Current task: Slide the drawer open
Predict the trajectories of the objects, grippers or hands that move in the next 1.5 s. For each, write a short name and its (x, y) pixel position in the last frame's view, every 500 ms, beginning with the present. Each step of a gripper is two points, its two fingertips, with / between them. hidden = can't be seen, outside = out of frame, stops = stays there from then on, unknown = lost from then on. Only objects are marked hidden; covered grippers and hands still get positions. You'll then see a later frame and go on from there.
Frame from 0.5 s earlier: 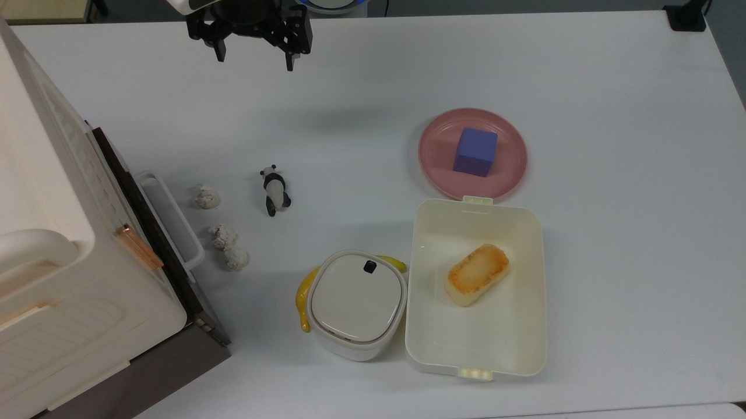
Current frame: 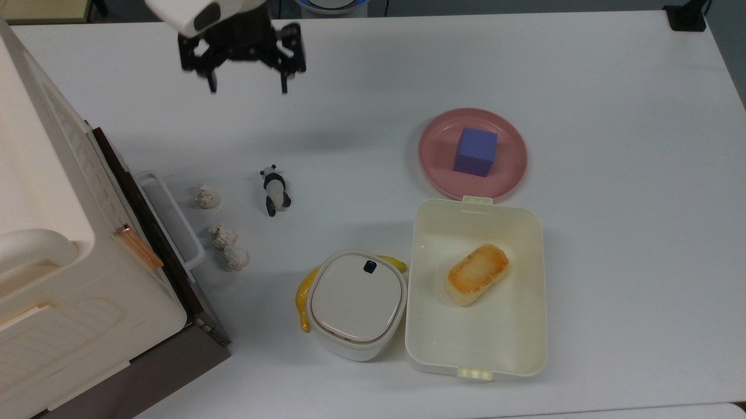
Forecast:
brown drawer with white handle: (159, 229) (159, 229) (159, 229) (174, 227)
gripper: (214, 93)/(279, 93) (166, 150)/(231, 149) (145, 193)/(199, 194) (190, 185)/(217, 184)

